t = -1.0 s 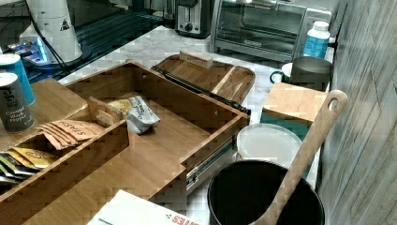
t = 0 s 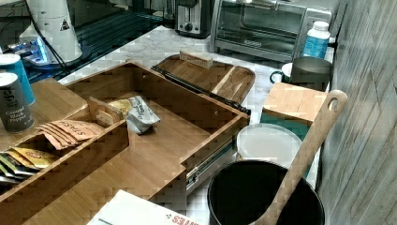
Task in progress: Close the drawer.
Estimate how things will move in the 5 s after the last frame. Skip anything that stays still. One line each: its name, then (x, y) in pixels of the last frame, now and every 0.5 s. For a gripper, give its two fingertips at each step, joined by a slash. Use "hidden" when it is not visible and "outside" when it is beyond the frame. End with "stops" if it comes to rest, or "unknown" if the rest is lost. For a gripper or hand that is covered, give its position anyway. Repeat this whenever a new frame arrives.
wooden drawer with black handle: (158, 118) (158, 118) (158, 118) (158, 118) (158, 118) (158, 118) (155, 120) (148, 123) (129, 135) (103, 151) (87, 160)
black robot gripper: outside outside (230, 41)/(226, 39) (229, 54)/(224, 52) (226, 75)/(222, 73) (221, 95)/(217, 94) (214, 101)/(210, 99) (205, 105)/(200, 103) (186, 115)/(181, 112) (161, 128)/(155, 125) (145, 136)/(139, 133)

